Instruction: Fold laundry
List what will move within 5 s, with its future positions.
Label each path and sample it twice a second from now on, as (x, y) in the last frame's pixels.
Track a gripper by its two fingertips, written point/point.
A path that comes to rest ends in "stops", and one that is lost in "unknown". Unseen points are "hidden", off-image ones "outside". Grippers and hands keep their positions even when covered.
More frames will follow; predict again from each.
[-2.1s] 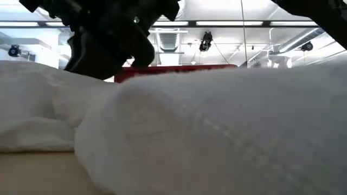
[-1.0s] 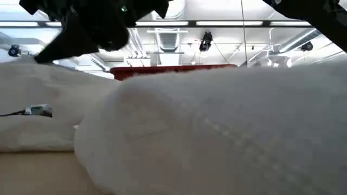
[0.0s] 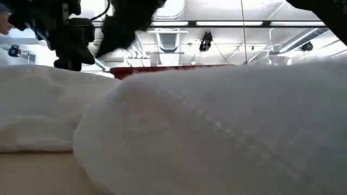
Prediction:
left gripper: (95, 62)/(91, 64) (124, 66)/(121, 67) (146, 69)/(143, 70) (154, 67)/(152, 69) (155, 60)/(153, 62) (153, 55)/(152, 59) (153, 55)/(151, 58) (153, 60)/(151, 63) (153, 68)/(151, 71) (157, 75)/(157, 75) (161, 81)/(166, 79)
right gripper: (95, 56)/(97, 58) (148, 60)/(150, 62) (192, 70)/(196, 71) (202, 83)/(210, 83) (200, 93)/(211, 93) (200, 96)/(211, 96) (200, 96)/(210, 96) (199, 96)/(207, 96) (199, 96)/(204, 96) (198, 95)/(203, 95) (198, 93)/(202, 93)

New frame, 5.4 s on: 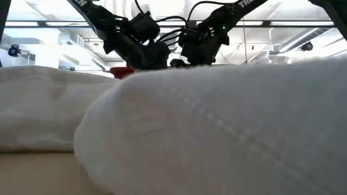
white cloth garment: (187, 125) (187, 125) (187, 125) (187, 125) (187, 125) (188, 132) (189, 134) stops
left gripper: (164, 87)/(172, 82) (154, 92)/(166, 88) (145, 96)/(162, 92) (143, 96)/(158, 93) (142, 96)/(147, 94) (144, 95)/(149, 93) (140, 98)/(144, 96) (137, 97)/(145, 93) (145, 86)/(159, 79) (150, 86)/(164, 79) (142, 105)/(155, 99)
right gripper: (197, 92)/(202, 92) (197, 91)/(201, 91) (196, 91)/(201, 91) (197, 92)/(201, 92) (198, 94)/(202, 94) (198, 98)/(202, 98) (197, 99)/(202, 99) (196, 100)/(201, 100) (195, 100)/(199, 100) (193, 100)/(198, 100) (191, 99)/(196, 99)

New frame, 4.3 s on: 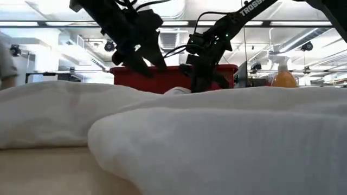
left gripper: (152, 77)/(167, 70) (146, 99)/(161, 93) (131, 107)/(140, 104) (125, 107)/(130, 106) (90, 107)/(95, 106) (80, 106)/(86, 105) (76, 101)/(82, 100) (51, 91)/(57, 89) (11, 100)/(17, 97) outside outside
right gripper: (194, 100)/(198, 100) (192, 99)/(196, 99) (191, 99)/(195, 99) (189, 98)/(193, 98) (187, 97)/(191, 98) (184, 94)/(188, 95) (179, 85)/(182, 87) (158, 62)/(161, 64) (126, 41)/(129, 42) (17, 51)/(23, 58) (9, 81)/(14, 87)

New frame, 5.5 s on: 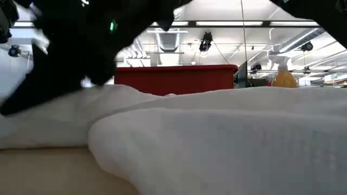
white cloth garment: (190, 136) (188, 132) (187, 128) stops
right gripper: (0, 110)/(4, 116) (0, 92)/(2, 98) (0, 73)/(0, 80) (0, 80)/(0, 86) (0, 86)/(0, 92) (0, 92)/(0, 97) (0, 96)/(0, 102) (0, 95)/(0, 101) (0, 91)/(0, 97) (0, 87)/(0, 92) (0, 77)/(0, 88)

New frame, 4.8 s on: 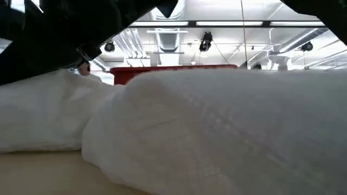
white cloth garment: (185, 128) (185, 128) (187, 129) (187, 129) (187, 129) (187, 129) (187, 129) (187, 129) (187, 129) (191, 124) (196, 119)
left gripper: outside outside outside (36, 67)/(48, 15) (100, 60)/(102, 19) (192, 67)/(213, 40) (181, 75)/(200, 56) (171, 84)/(187, 71) (160, 92)/(173, 87) (153, 94)/(163, 90) (146, 97)/(153, 94)
right gripper: (0, 84)/(0, 90) (0, 68)/(0, 84) (15, 44)/(42, 56) (65, 17)/(91, 30) outside outside outside outside outside outside outside

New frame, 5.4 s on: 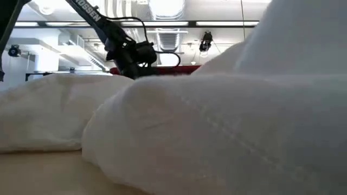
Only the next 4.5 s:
white cloth garment: (200, 115) (201, 107) (200, 99) (195, 96) stops
left gripper: (140, 99)/(144, 97) (140, 99)/(144, 97) (140, 99)/(144, 97) (140, 99)/(144, 97) (135, 95)/(142, 92) (113, 92)/(126, 87) (79, 100)/(96, 95) (49, 112)/(71, 109) (41, 118)/(63, 115) (43, 118)/(59, 116)

